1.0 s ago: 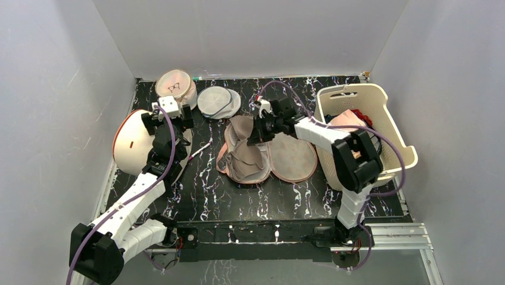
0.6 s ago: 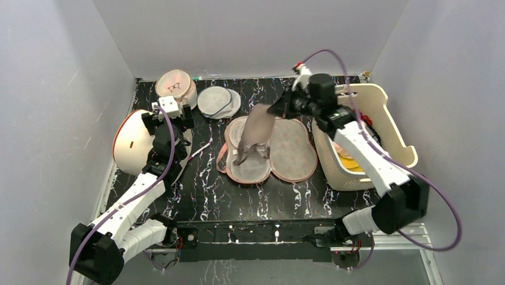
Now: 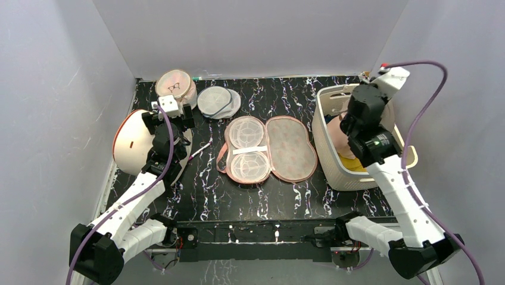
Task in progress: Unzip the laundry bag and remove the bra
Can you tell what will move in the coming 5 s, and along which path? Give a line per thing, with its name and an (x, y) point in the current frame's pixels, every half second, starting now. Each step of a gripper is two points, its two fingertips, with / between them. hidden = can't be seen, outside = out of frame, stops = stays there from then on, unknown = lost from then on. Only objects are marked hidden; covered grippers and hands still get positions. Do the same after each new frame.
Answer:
taupe bra: (361, 128) (350, 137) (350, 139) (354, 138) stops
pink patterned mesh laundry bag: (269, 150) (269, 150) (269, 150) (269, 150) (269, 150) (269, 150) (269, 150) (269, 150) (254, 151) (250, 151) (261, 150)
robot's right gripper: (372, 90)/(372, 90) (361, 118)/(362, 118) (353, 86)/(369, 94) (273, 128)/(286, 123) (300, 133)/(310, 130) (306, 141)/(310, 140) (307, 141)/(311, 139) (305, 140)/(311, 139) (287, 141)/(293, 141) (287, 143)/(287, 143) (304, 133)/(304, 133)

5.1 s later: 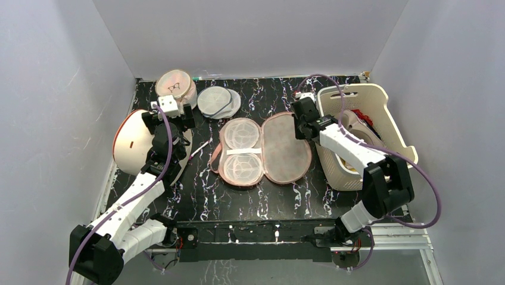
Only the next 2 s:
pink patterned mesh laundry bag: (264, 150) (256, 151) (250, 152) (244, 150) (246, 150)
robot's right gripper: (302, 133)/(302, 133) (293, 126)/(293, 126) (245, 137)/(245, 137) (229, 142)/(229, 142) (227, 148)/(235, 148)

